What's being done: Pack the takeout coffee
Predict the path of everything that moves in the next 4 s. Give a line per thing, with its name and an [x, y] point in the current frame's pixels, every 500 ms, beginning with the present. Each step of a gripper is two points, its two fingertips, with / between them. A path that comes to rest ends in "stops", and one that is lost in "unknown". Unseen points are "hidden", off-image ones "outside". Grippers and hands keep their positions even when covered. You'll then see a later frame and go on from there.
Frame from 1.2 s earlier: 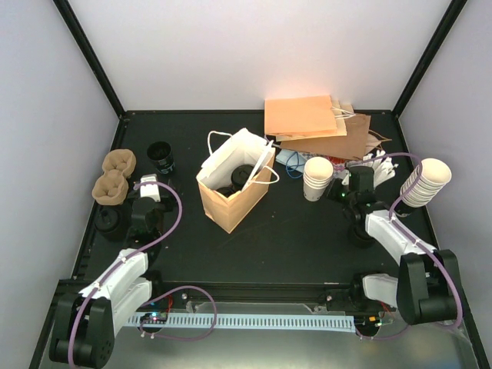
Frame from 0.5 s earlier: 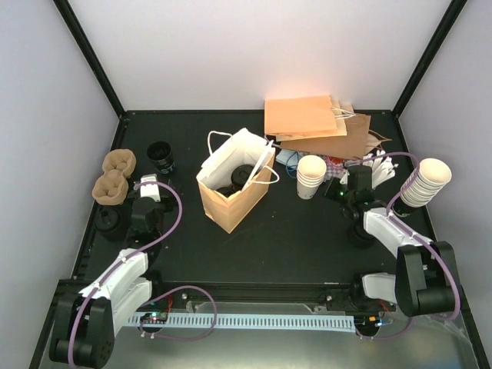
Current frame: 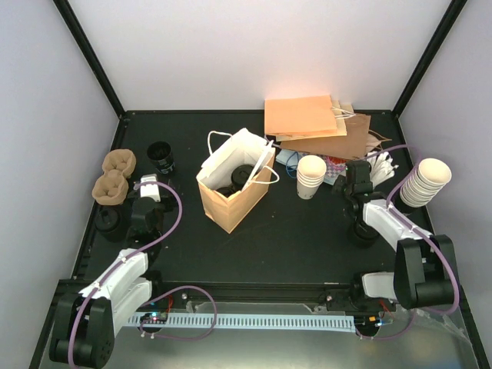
bundle of white wrapped straws: [377, 171] [382, 171] [384, 171] [386, 171] [383, 171] [386, 170] [391, 168] [394, 167] [394, 165]
robot's left gripper: [140, 186]/[169, 181] [140, 186]/[169, 181] [140, 186]/[169, 181] [140, 186]/[169, 181] [141, 186]/[170, 182] [143, 183]/[172, 180] [145, 171]/[173, 169] stops
robot's right gripper: [345, 184]/[345, 184] [353, 183]/[353, 184] [354, 186]/[354, 186] [354, 190]/[355, 190] [343, 166]/[346, 167] [328, 169]/[352, 166] [335, 163]/[361, 162] stops

